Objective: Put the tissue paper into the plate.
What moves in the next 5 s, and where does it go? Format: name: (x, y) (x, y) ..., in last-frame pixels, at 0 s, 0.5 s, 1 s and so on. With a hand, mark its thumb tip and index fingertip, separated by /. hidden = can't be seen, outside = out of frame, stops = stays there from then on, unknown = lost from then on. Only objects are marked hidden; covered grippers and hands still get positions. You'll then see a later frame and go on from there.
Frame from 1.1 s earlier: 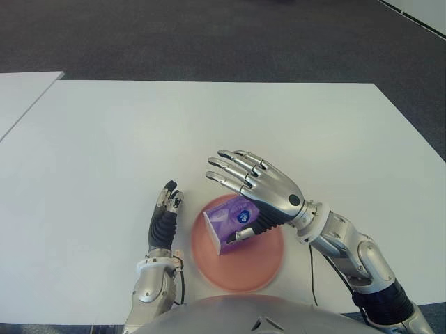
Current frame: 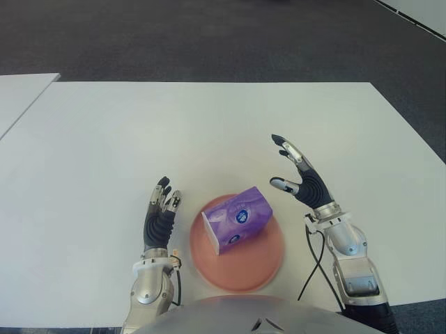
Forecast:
left robot hand: (178, 192)/(166, 177) (175, 195)/(163, 180) (171, 200)/(161, 186) (171, 203)/(163, 190) (171, 206)/(166, 193) (179, 202)/(168, 186) (175, 202)/(166, 186) (178, 203)/(172, 188) (180, 211)/(170, 195) (178, 215)/(169, 199) (178, 217)/(172, 201)
right robot hand: (271, 181)/(272, 136) (316, 179)/(310, 150) (329, 191)/(319, 168) (316, 195)/(310, 173) (304, 199)/(302, 178) (297, 201)/(300, 179) (299, 201)/(302, 180) (296, 201)/(303, 181) (296, 201)/(304, 181) (297, 201)/(305, 182) (303, 204)/(307, 184)

